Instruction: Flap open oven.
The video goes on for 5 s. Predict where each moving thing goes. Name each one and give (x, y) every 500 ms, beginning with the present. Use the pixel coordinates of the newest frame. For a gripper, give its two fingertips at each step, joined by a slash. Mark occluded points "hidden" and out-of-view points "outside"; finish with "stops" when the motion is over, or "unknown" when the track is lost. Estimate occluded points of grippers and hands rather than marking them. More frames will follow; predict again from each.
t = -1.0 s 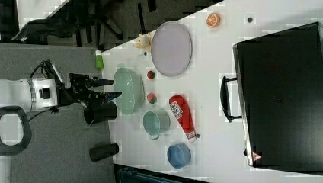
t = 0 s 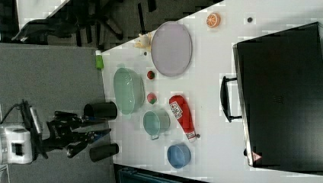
oven door with black handle: (238, 98) (238, 98) (238, 98) (238, 98) (238, 98) (238, 98) (238, 98) (233, 98) (229, 98) stops
robot gripper: (107, 119)/(111, 130) (130, 113)/(134, 120) (159, 107)/(164, 111) (209, 103)/(214, 106) (225, 102)/(230, 104) (233, 100)/(238, 102) (234, 100)/(239, 101) (225, 99)/(229, 99) (219, 99)/(222, 99) (217, 100)/(220, 100) (208, 102)/(211, 102)

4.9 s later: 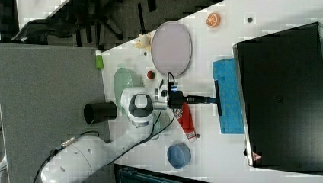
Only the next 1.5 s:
robot gripper: (216, 101)/(219, 101) (183, 105)/(186, 107) (149, 110)/(152, 113) (120, 114)/(123, 119)

